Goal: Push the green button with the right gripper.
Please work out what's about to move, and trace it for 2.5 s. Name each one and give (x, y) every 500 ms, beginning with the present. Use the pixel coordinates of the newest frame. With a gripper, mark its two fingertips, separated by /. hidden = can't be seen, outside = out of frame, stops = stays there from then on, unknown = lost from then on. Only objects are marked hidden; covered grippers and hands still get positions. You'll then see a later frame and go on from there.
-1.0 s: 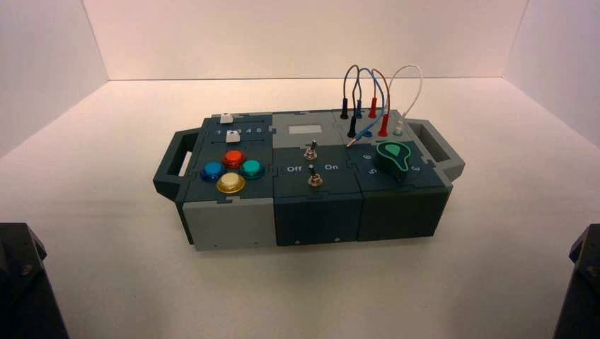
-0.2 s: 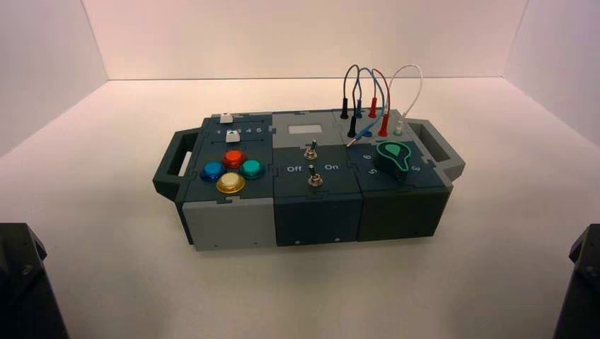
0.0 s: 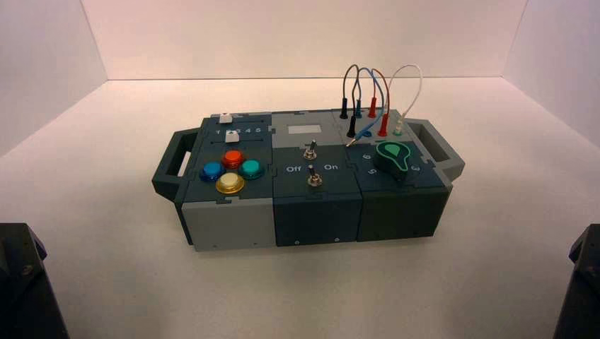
robot's left gripper: outside (130, 25)/(130, 25) (148, 56)/(148, 56) stops
robot's right gripper: outside (346, 54)/(346, 54) (269, 124)/(270, 124) (253, 145)/(253, 145) (250, 164)/(251, 164) (257, 166)/(257, 166)

